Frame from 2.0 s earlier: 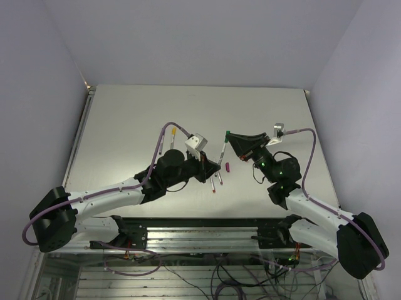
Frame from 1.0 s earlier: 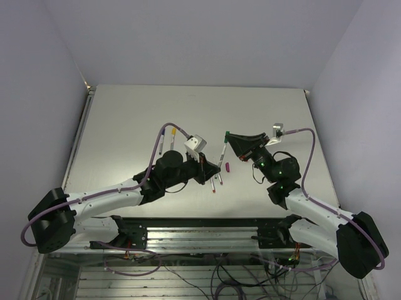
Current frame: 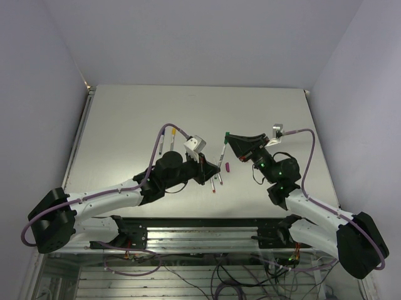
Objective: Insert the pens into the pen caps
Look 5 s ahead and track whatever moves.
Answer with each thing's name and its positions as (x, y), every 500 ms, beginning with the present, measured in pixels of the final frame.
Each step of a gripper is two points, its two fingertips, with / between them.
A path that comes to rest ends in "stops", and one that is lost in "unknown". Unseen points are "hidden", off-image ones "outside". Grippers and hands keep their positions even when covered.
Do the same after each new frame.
white pen with green tip: (221, 159) (220, 159) (217, 161) (213, 161) (206, 151) (200, 148) (197, 133) hidden hidden hidden (181, 139)
green pen cap: (226, 137) (225, 139) (220, 144) (215, 144) (207, 135) (200, 133) (198, 119) hidden hidden hidden hidden
robot's left gripper: (219, 168)/(219, 168) (219, 168)/(219, 168) (217, 165)/(217, 165) (212, 163)/(212, 163) (207, 158)/(207, 158) (200, 152)/(200, 152) (198, 139)/(198, 139) (194, 137)/(194, 137) (181, 142)/(181, 142) (179, 143)/(182, 143) (180, 140)/(184, 140)
robot's right gripper: (227, 135)/(228, 135) (226, 137)/(227, 136) (220, 142)/(221, 141) (215, 144)/(216, 143) (207, 149)/(208, 149) (212, 146)/(219, 144) (234, 142)/(249, 143) (243, 147)/(260, 151) (239, 150)/(254, 154) (237, 152)/(252, 155) (236, 152)/(253, 156)

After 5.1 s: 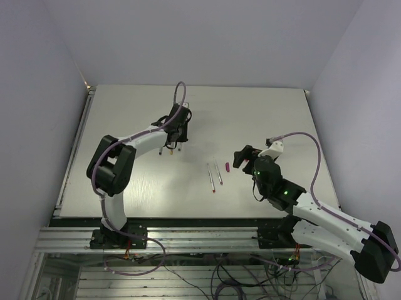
white pen with red tip: (211, 178) (211, 178) (211, 178) (211, 178) (211, 178) (211, 178) (208, 178) (207, 177) (203, 176) stops
robot's left gripper: (180, 137)/(184, 138) (194, 156)/(199, 158) (205, 168)/(210, 170) (206, 169)/(223, 176) (207, 171)/(219, 177) (204, 174)/(215, 179) (201, 176)/(211, 181) (200, 177)/(205, 179) (199, 177)/(202, 180) (201, 179)/(201, 179) (200, 180)/(200, 180)
robot's right gripper: (236, 152)/(254, 156) (251, 147)/(267, 154) (251, 153)/(266, 160) (251, 152)/(265, 159) (250, 153)/(264, 159) (249, 154)/(262, 160) (248, 155)/(261, 161) (247, 155)/(260, 161) (247, 154)/(260, 160) (248, 153)/(261, 159) (248, 149)/(261, 154)

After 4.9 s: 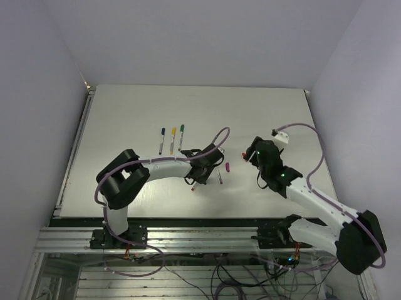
white pen with red tip: (201, 178) (200, 177) (205, 178) (206, 178) (207, 177) (206, 177) (213, 173) (221, 168) (221, 163) stops
red pen cap: (245, 157) (245, 157) (245, 157) (244, 157) (244, 156) (242, 155) (237, 144) (228, 142) stops
robot's left gripper: (201, 180)/(201, 180) (200, 177)/(200, 177) (204, 179)/(204, 179) (206, 179)/(206, 179) (207, 179)/(207, 179) (206, 179)/(206, 179) (211, 176)/(211, 176) (222, 171)/(222, 171) (221, 166)/(221, 166) stops
robot's right gripper: (249, 149)/(262, 155) (246, 150)/(257, 152) (245, 155)/(252, 156) (243, 157)/(249, 157) (244, 155)/(246, 155) (242, 156)/(243, 156) (237, 141)/(238, 141) (228, 140)/(228, 140) stops

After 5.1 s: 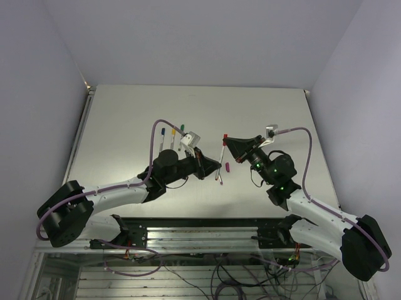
white pen with red tip: (221, 162) (219, 163) (215, 163) (211, 164) (206, 163) (203, 155) (199, 146) (195, 140) (193, 143) (200, 146) (201, 146)
red pen cap: (225, 140) (223, 142) (218, 144) (213, 147) (208, 148) (203, 140) (199, 131) (196, 125) (197, 131) (205, 134) (206, 134)
robot's left gripper: (220, 164)/(220, 164) (217, 165)/(217, 165) (217, 164)/(217, 164) (212, 162)/(212, 162) (206, 161)/(206, 161) (203, 159)/(203, 159) (199, 154)/(199, 154) (197, 135)/(197, 135) (188, 141)/(190, 142) (185, 142)/(189, 142) (196, 137)/(200, 137)
robot's right gripper: (225, 138)/(226, 138) (224, 141)/(224, 140) (218, 147)/(219, 146) (213, 147)/(213, 146) (208, 149)/(209, 148) (203, 146)/(205, 145) (212, 129)/(224, 127) (227, 145)/(239, 145) (230, 151)/(242, 151) (229, 154)/(241, 154) (228, 157)/(239, 157)

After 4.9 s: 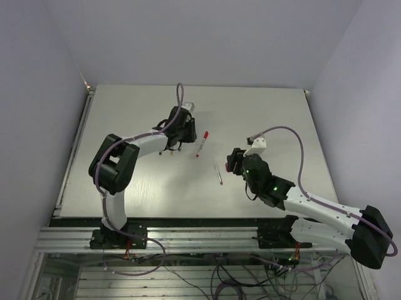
white pen with magenta tip: (218, 171) (218, 171) (218, 171) (218, 171) (218, 171) (215, 162) (212, 157) (211, 157) (210, 157) (202, 160) (197, 170)
robot's left gripper: (192, 137)/(197, 138) (199, 152)/(204, 153) (187, 161)/(192, 162) (185, 164)/(190, 165) (185, 165)/(190, 166) (196, 165)/(200, 167) (208, 163)/(212, 165) (213, 160)/(217, 161) (215, 160)/(215, 160) (206, 162)/(206, 162) (198, 172)/(198, 172)
robot's right gripper: (228, 156)/(240, 156) (223, 162)/(232, 161) (216, 158)/(221, 157) (213, 165)/(218, 164) (214, 164)/(215, 164) (213, 153)/(214, 153) (210, 148)/(211, 148) (208, 150)/(209, 150) (206, 151)/(211, 150) (220, 148)/(227, 148) (227, 163)/(233, 163)

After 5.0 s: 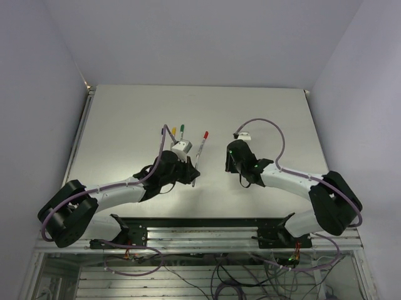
white pen with magenta tip: (196, 171) (196, 172) (196, 173) (196, 173) (200, 171) (210, 167) (219, 164) stops
magenta pen cap: (227, 167) (227, 167) (227, 167) (227, 166) (225, 159) (223, 149) (221, 141) (221, 141) (221, 142) (221, 142) (220, 146)
robot's left gripper: (198, 173)/(198, 173) (199, 174)/(199, 174) (199, 175)/(199, 175) (199, 175)/(199, 175) (202, 176)/(202, 176) (218, 170)/(218, 170) (222, 169)/(222, 169) (223, 169)/(223, 169) (223, 168)/(223, 168) stops
robot's right gripper: (227, 163)/(233, 163) (226, 166)/(232, 165) (226, 165)/(230, 165) (227, 165)/(228, 165) (225, 152)/(226, 152) (223, 139)/(224, 138) (222, 138)/(223, 138) (222, 138)/(223, 138) (222, 139)/(223, 139) (222, 140)/(222, 139) (220, 144)/(220, 144)

